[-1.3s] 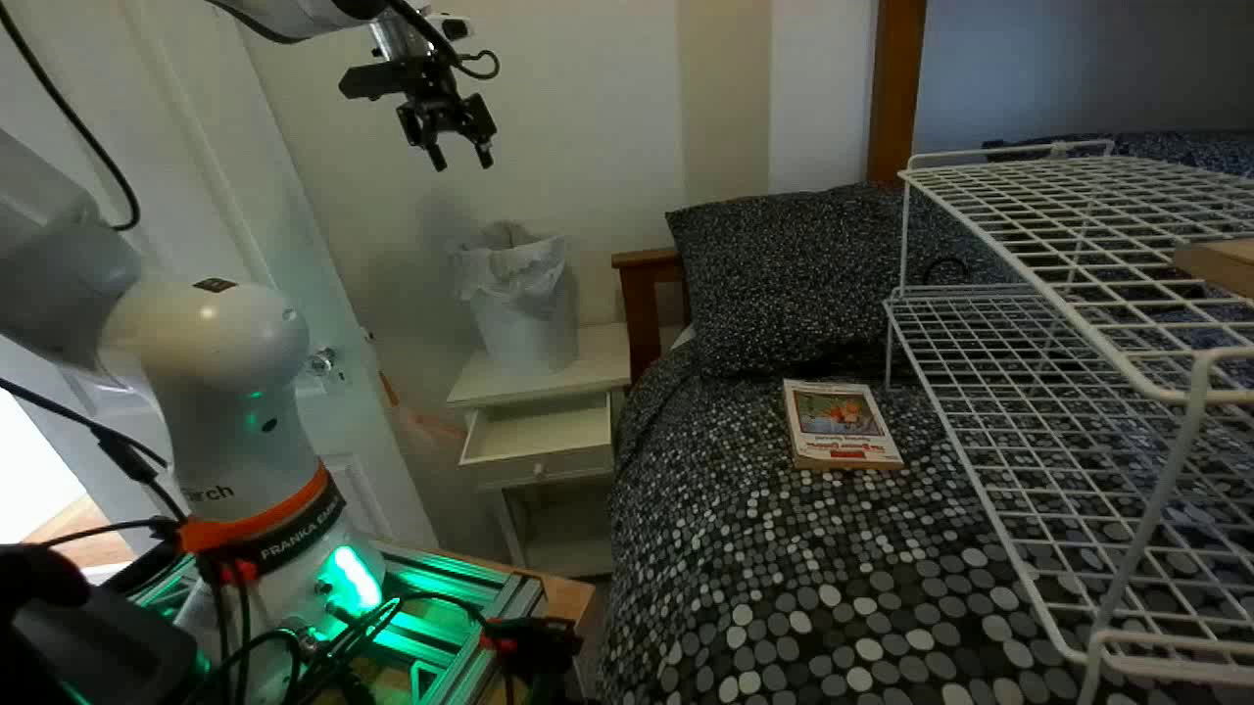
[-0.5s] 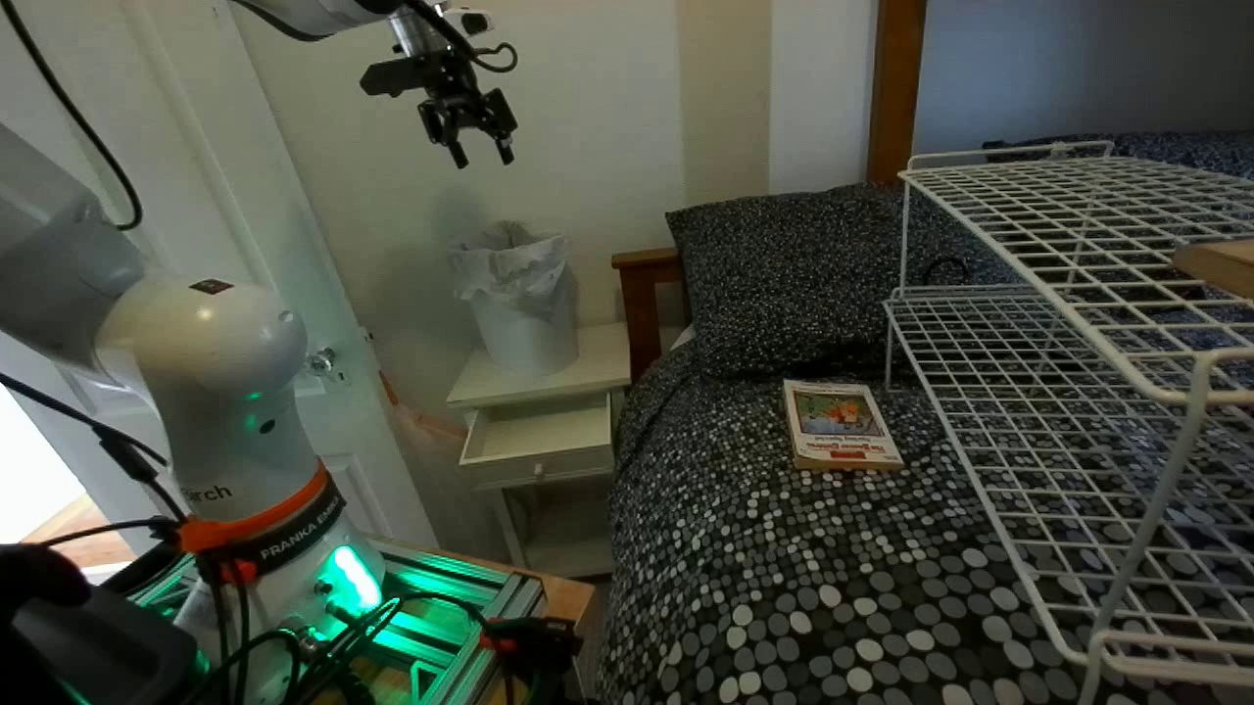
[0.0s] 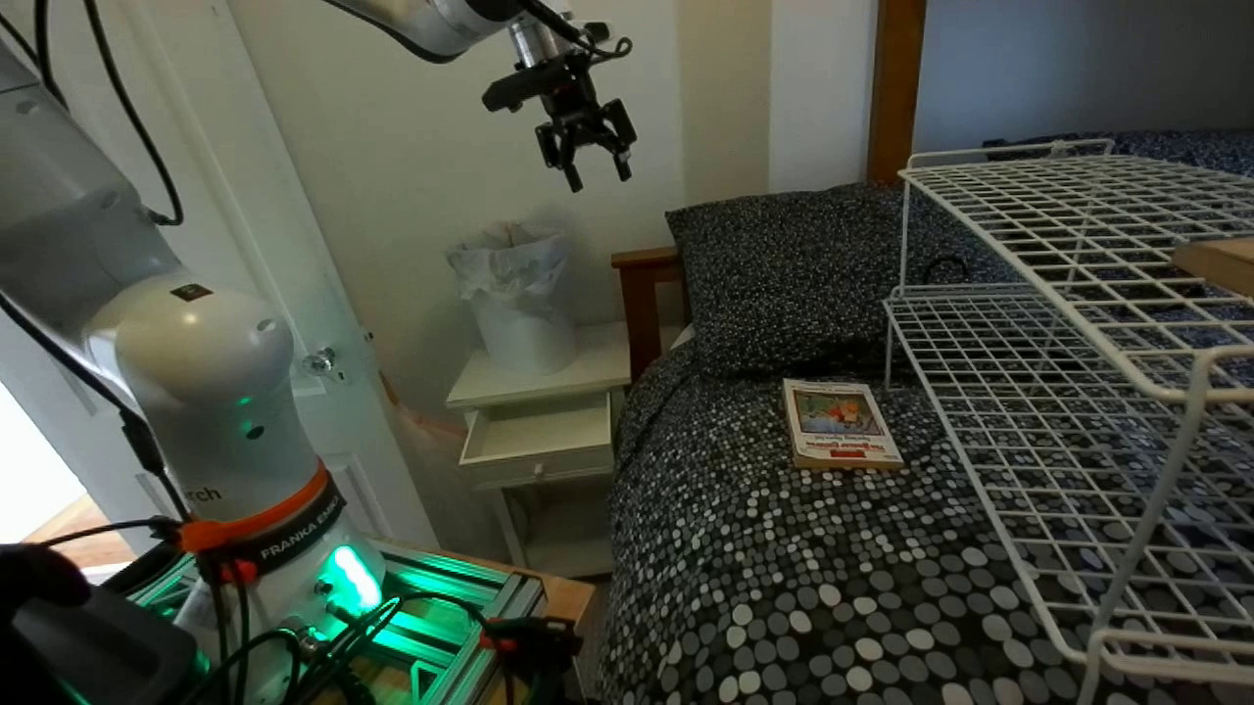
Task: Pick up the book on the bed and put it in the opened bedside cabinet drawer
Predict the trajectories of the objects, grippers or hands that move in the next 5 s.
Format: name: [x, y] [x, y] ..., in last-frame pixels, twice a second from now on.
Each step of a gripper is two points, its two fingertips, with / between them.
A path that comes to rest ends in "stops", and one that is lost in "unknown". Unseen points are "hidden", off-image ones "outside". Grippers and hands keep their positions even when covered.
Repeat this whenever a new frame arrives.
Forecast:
gripper: [628, 181]/[583, 193] [729, 216]/[682, 237] [764, 228]/[718, 248] [773, 259]/[728, 282] [788, 350]/[742, 369] [817, 362]/[773, 382] [825, 373]/[782, 393] [829, 384]/[787, 405] [829, 385]/[786, 406] [838, 395]/[806, 413] [831, 401]/[821, 407]

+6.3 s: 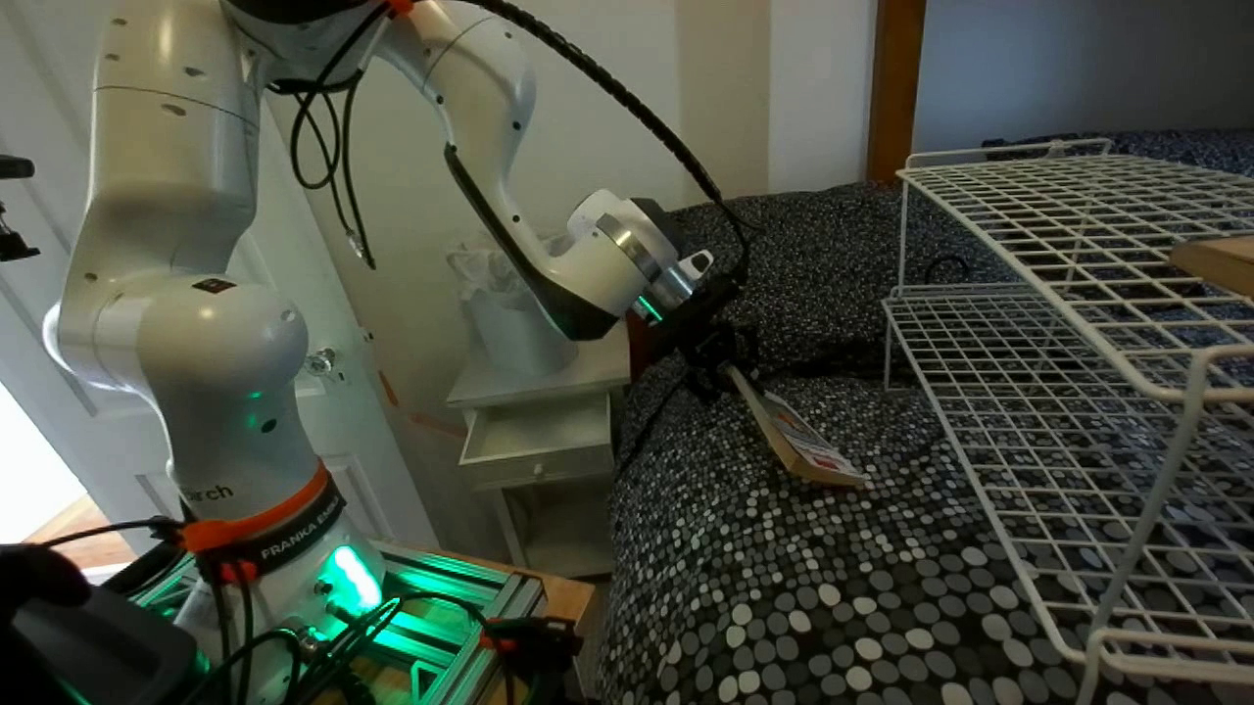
paperback book: [788, 427] [755, 416] [722, 404] [686, 393] [597, 379] [531, 369] [513, 396] [525, 399] [538, 403] stops
gripper: [758, 392]/[751, 398] [702, 341]/[696, 348] [657, 386]/[651, 394] [651, 379]/[646, 386] [560, 379]/[559, 386] [489, 379]/[489, 386] [477, 409]/[476, 415] [480, 402]/[479, 408] [504, 406]/[503, 412] [504, 416]/[503, 421] [504, 418]/[504, 424]

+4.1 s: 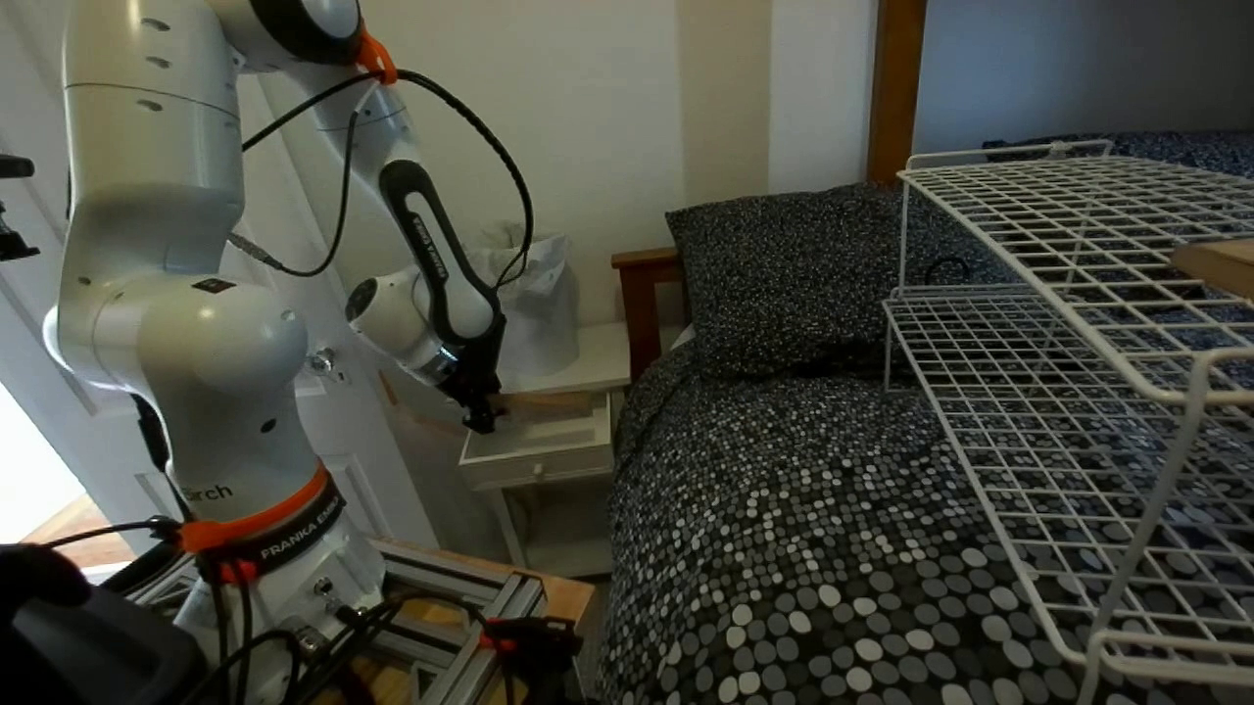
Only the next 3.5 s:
paperback book: [541, 403] [539, 409] [535, 413] [541, 413] [551, 423] stops
gripper: [505, 410]/[504, 416] [506, 416]/[505, 422] [502, 417]/[502, 423] [510, 418]/[509, 423] [513, 419]/[512, 441] [500, 417]/[500, 451] [483, 395]/[483, 428] [503, 364]/[485, 398]

